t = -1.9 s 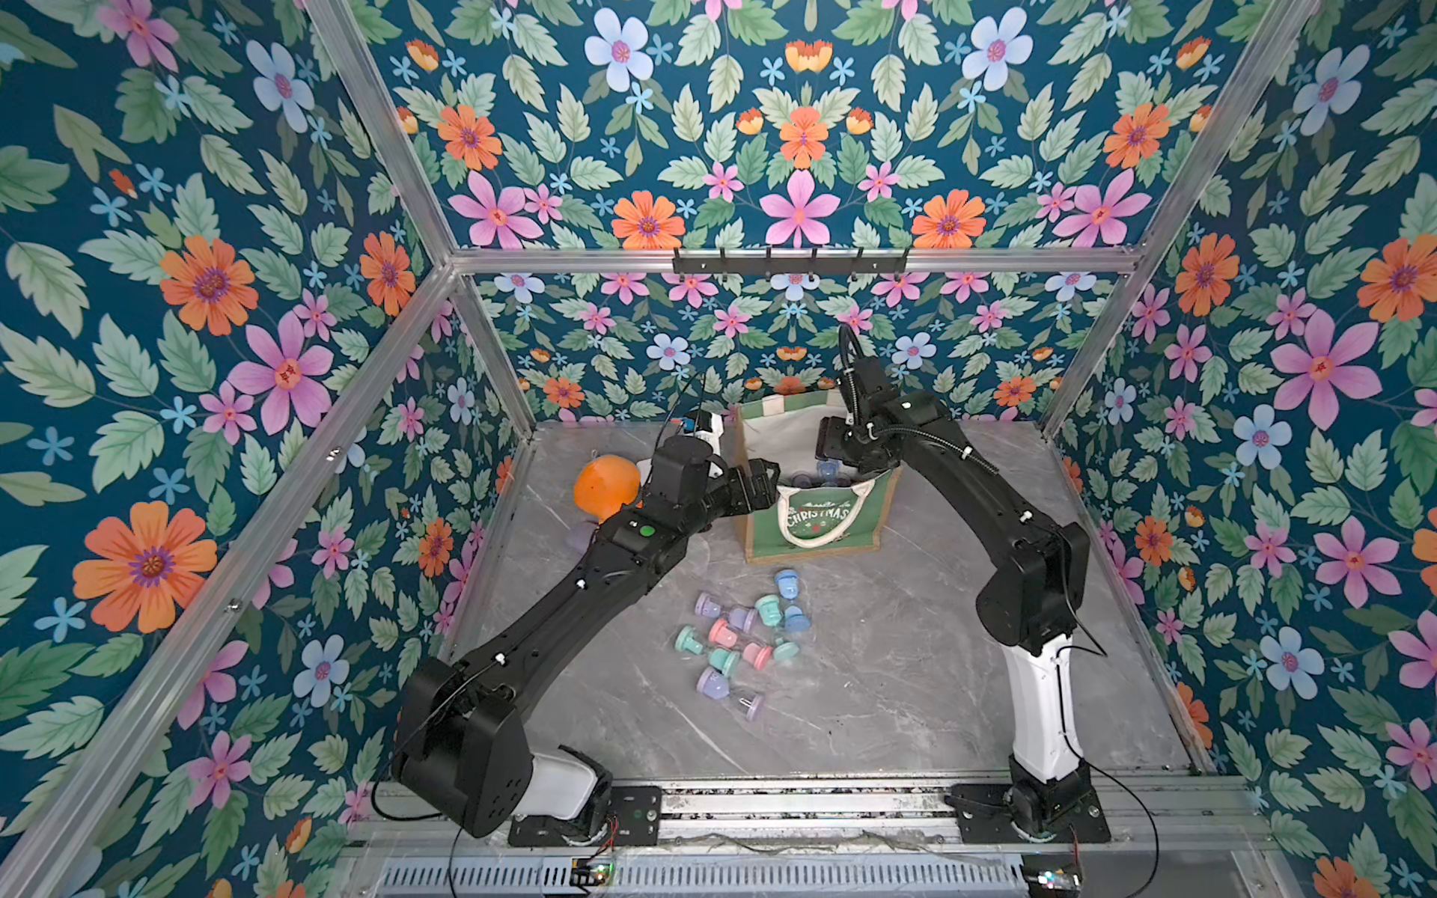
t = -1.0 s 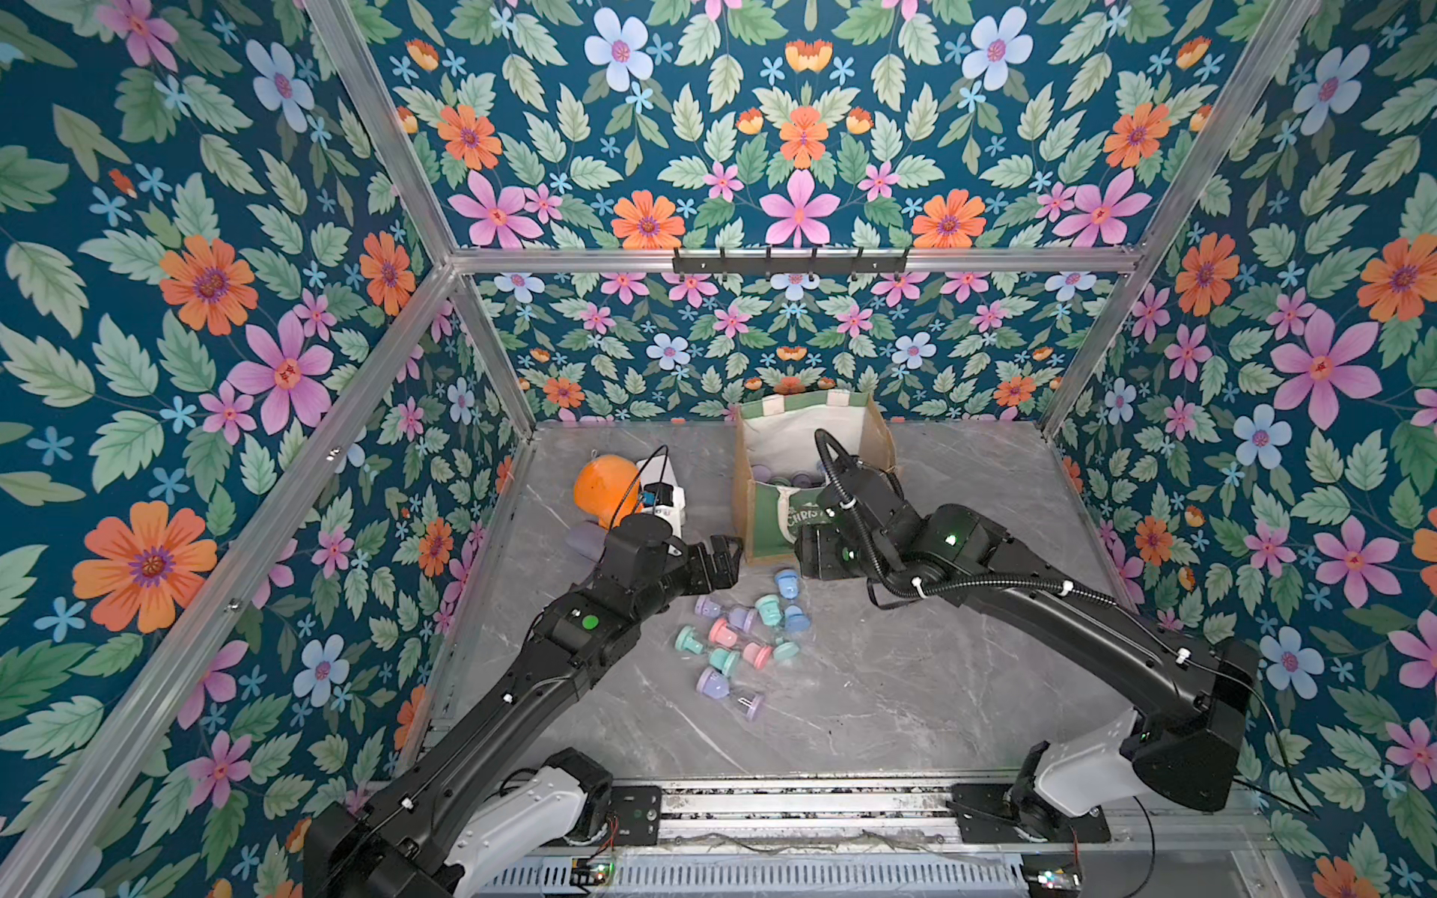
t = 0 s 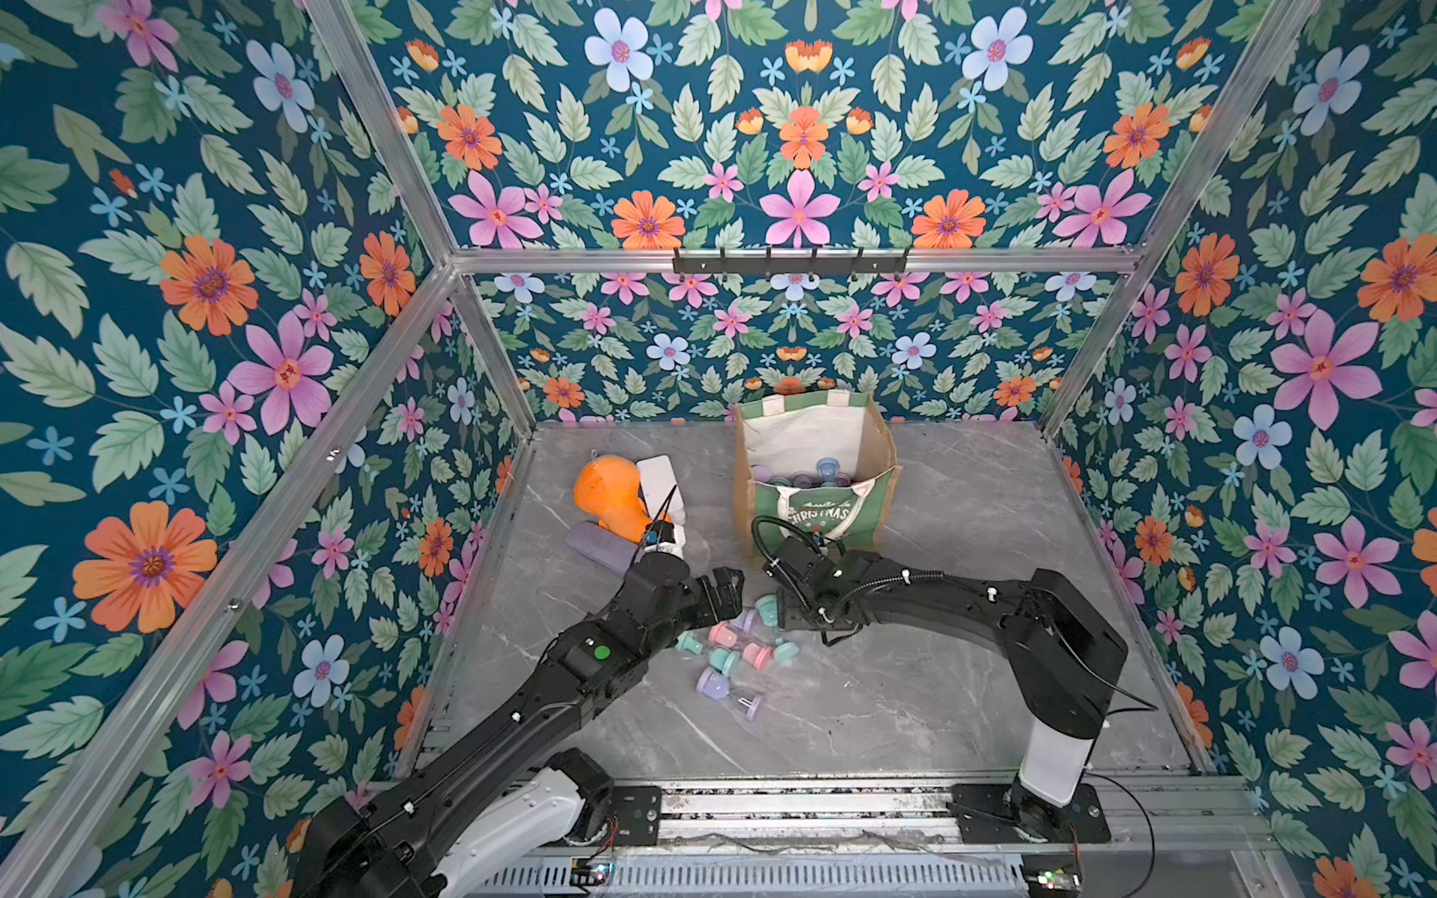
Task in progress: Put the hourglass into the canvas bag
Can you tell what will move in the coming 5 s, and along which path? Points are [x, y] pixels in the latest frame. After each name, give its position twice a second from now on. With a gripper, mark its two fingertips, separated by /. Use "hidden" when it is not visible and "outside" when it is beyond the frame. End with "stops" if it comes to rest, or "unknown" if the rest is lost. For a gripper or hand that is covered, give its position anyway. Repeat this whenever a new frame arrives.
blue hourglass: hidden hidden hidden hidden [829, 572] [842, 518] [833, 446] [799, 426] [780, 447] [774, 467] hidden
left gripper: [743, 572]/[739, 608] [743, 570]/[739, 606] [743, 570]/[739, 606] [745, 566]/[741, 602] [747, 550]/[743, 588] [754, 513]/[751, 553] [758, 482]/[756, 520] [749, 470]/[747, 506] stops
right gripper: [779, 604]/[804, 597] [781, 604]/[802, 597] [784, 602]/[799, 597] [788, 600]/[803, 593] [817, 584]/[833, 575] [835, 529]/[853, 520] [825, 459]/[843, 450] [792, 440]/[808, 431] [773, 456]/[789, 448] [767, 472]/[787, 464] [767, 463]/[791, 453]

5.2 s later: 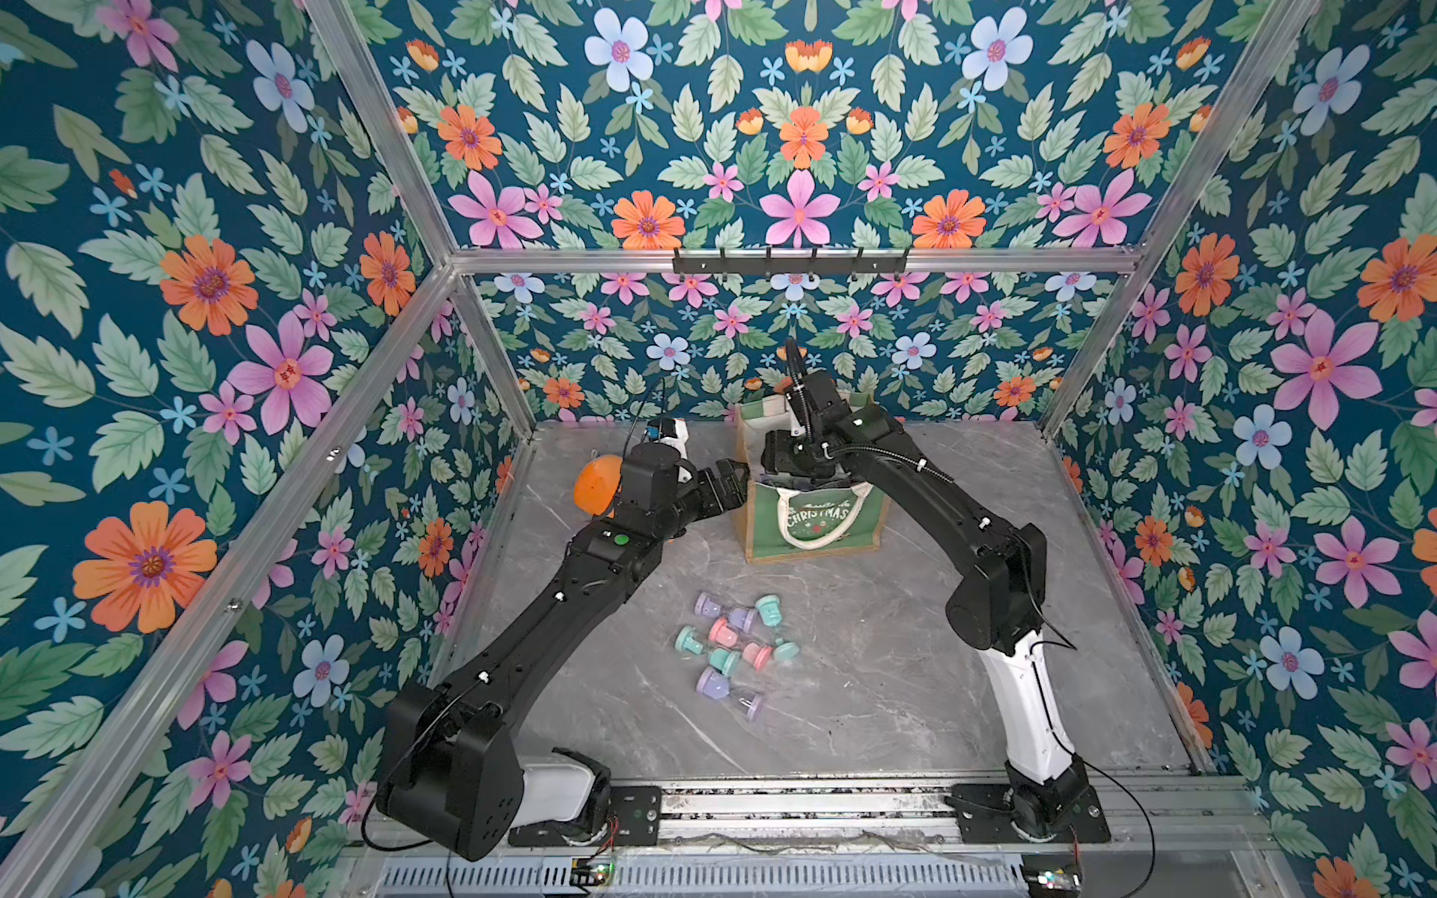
teal hourglass: [777, 631] [777, 631] [777, 631] [777, 631] hidden hidden hidden hidden [794, 557] [821, 479] [833, 443]
left gripper: [748, 465]/[746, 501] [738, 493]/[733, 530] [730, 543]/[726, 581] [732, 567]/[727, 603] [732, 566]/[727, 602] [732, 566]/[727, 602] [732, 565]/[727, 600] [731, 556]/[727, 593] [732, 532]/[730, 571] [744, 493]/[744, 533] [770, 468]/[768, 505]
right gripper: [768, 456]/[793, 445] [780, 477]/[807, 463] [777, 572]/[805, 558] [764, 623]/[788, 614] [766, 632]/[787, 623] [768, 633]/[786, 624] [770, 631]/[786, 622] [773, 616]/[789, 607] [789, 566]/[805, 555] [814, 490]/[832, 479] [825, 452]/[841, 445]

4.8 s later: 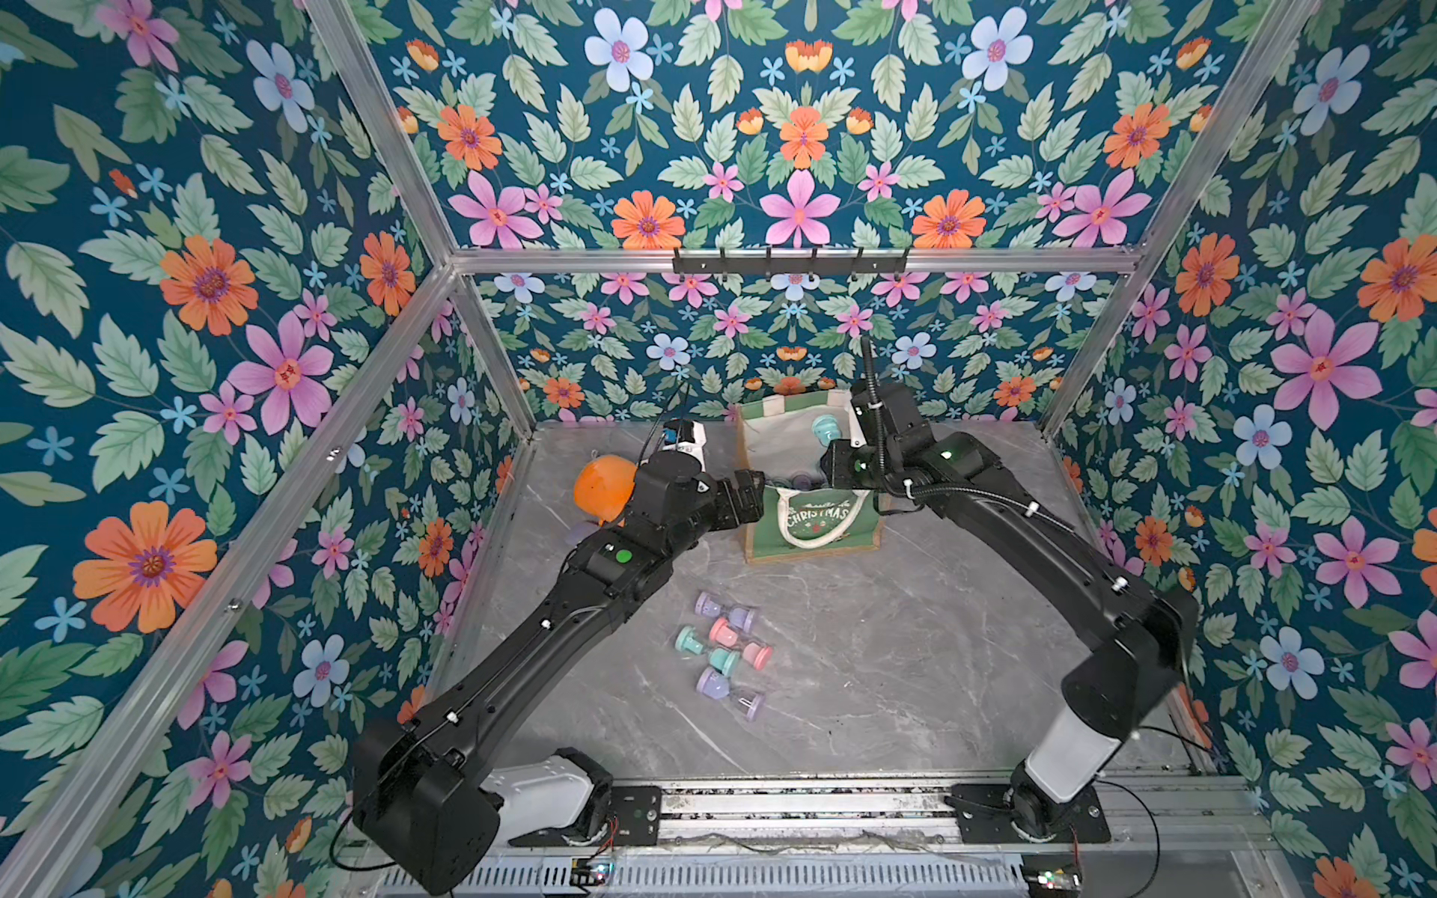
teal hourglass: [831, 440] [835, 447] hidden [835, 476] [835, 476] hidden [835, 476] stops
left gripper: [763, 474]/[761, 512] [779, 461]/[776, 497] [785, 459]/[780, 494] [786, 458]/[781, 494] [775, 463]/[771, 499] [739, 500]/[736, 539] [709, 538]/[710, 579] [698, 561]/[701, 599] stops
right gripper: [824, 451]/[840, 442] [825, 458]/[842, 451] [822, 471]/[842, 464] [820, 463]/[844, 454] [820, 440]/[846, 430] [787, 495]/[815, 478] [749, 570]/[769, 552] [725, 611]/[741, 595] stops

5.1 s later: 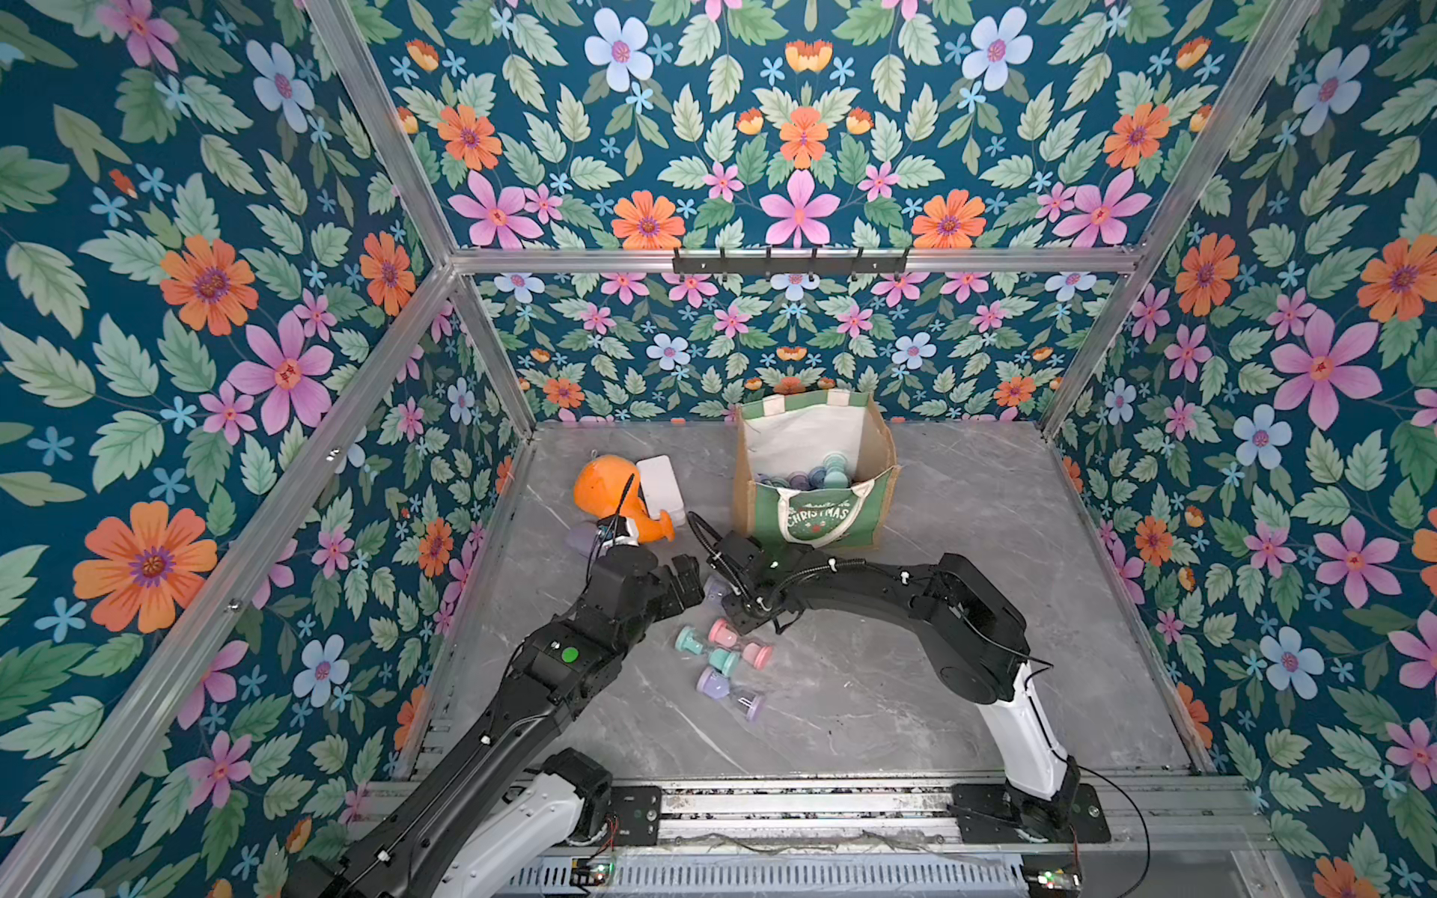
purple hourglass: [730, 599] [734, 562] [763, 487] [808, 428] [815, 446] [814, 464] [803, 477] stops
left gripper: [698, 559]/[701, 597] [697, 546]/[701, 585] [707, 515]/[711, 555] [738, 478]/[740, 518] [760, 468]/[758, 504] [766, 465]/[764, 501] [767, 465]/[765, 501] [760, 470]/[756, 506] [735, 505]/[735, 543] [712, 543]/[713, 581] [699, 563]/[701, 601]
right gripper: [725, 608]/[739, 595] [730, 572]/[743, 558] [758, 498]/[772, 483] [801, 439]/[816, 425] [809, 456]/[822, 442] [808, 470]/[822, 456] [804, 467]/[825, 452] [807, 439]/[830, 423] [782, 504]/[805, 486] [756, 588]/[775, 570] [738, 636]/[756, 619]

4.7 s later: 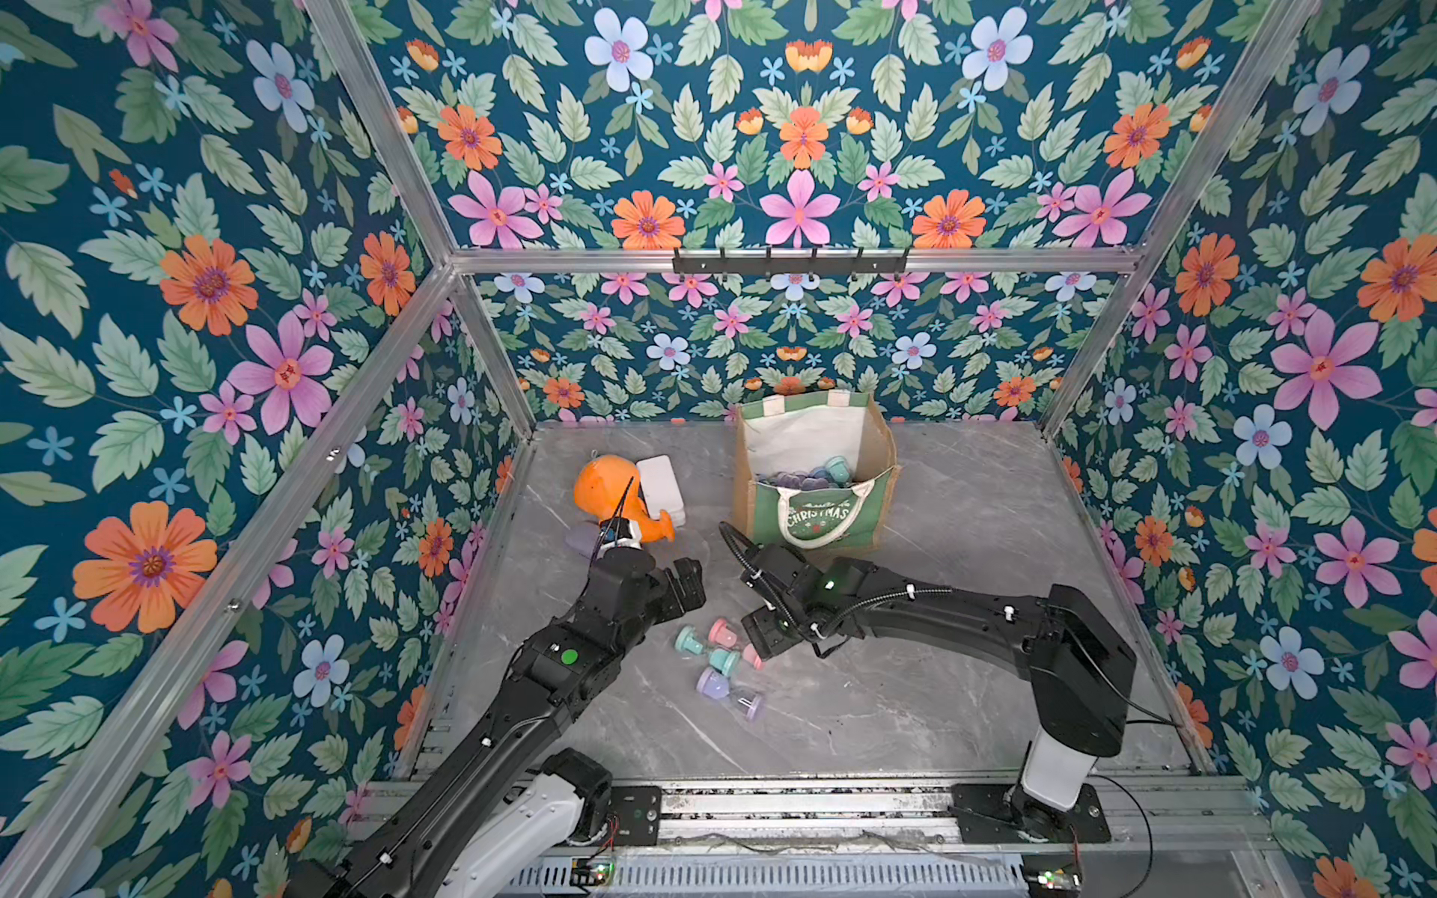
pink hourglass: [739, 644] [739, 644] hidden hidden [745, 612] [782, 529] [821, 455] [832, 439] [829, 461] [829, 471] hidden
left gripper: [701, 561]/[703, 599] [697, 565]/[699, 603] [696, 566]/[698, 604] [696, 565]/[699, 603] [696, 557]/[701, 595] [710, 518]/[712, 559] [732, 482]/[731, 523] [761, 466]/[759, 502] stops
right gripper: [743, 626]/[761, 608] [734, 645]/[752, 629] [734, 648]/[750, 633] [737, 644]/[751, 630] [737, 623]/[752, 609] [775, 541]/[791, 528] [815, 468]/[830, 455] [825, 451]/[840, 439] [821, 470]/[837, 458] [818, 476]/[840, 464] [820, 453]/[845, 439]

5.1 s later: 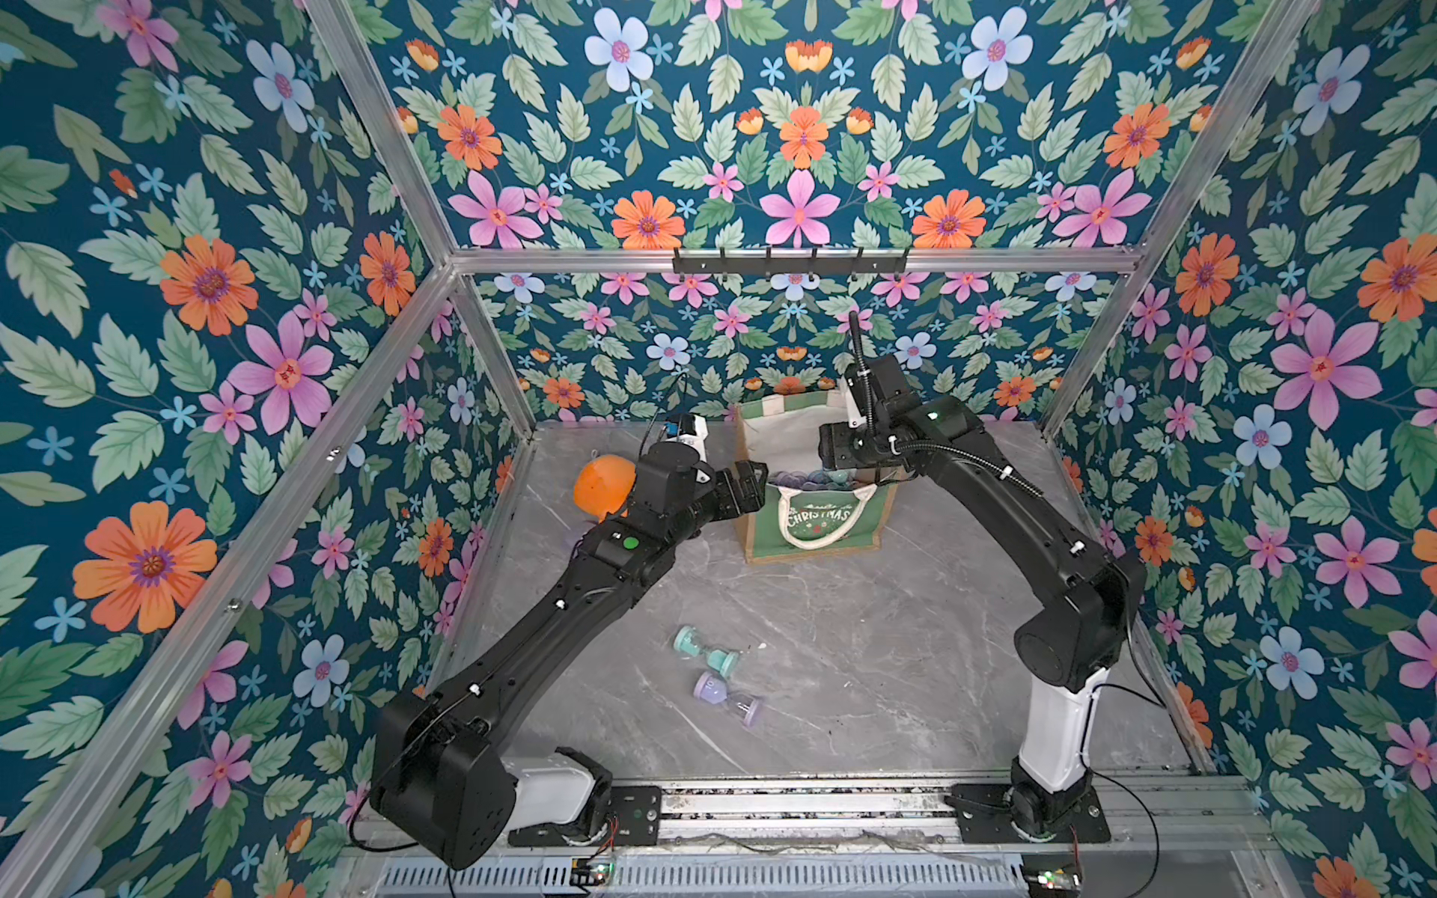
purple hourglass: [727, 696] [727, 696] [727, 696] [727, 696] [727, 696] hidden hidden [743, 629] [767, 562] [786, 524] [805, 485]
left gripper: [768, 467]/[763, 503] [736, 489]/[734, 530] [704, 546]/[705, 586] [682, 577]/[686, 616] [676, 581]/[680, 620] [678, 580]/[682, 618] [676, 576]/[681, 616] [670, 560]/[676, 602] [683, 538]/[687, 580] [709, 522]/[710, 563] [734, 506]/[732, 546]
right gripper: [822, 445]/[847, 431] [797, 507]/[822, 489] [747, 616]/[767, 598] [723, 687]/[740, 669] [721, 705]/[736, 687] [722, 703]/[736, 689] [721, 699]/[735, 686] [735, 659]/[748, 644] [764, 578]/[778, 560] [781, 537]/[795, 520] [797, 495]/[813, 481]

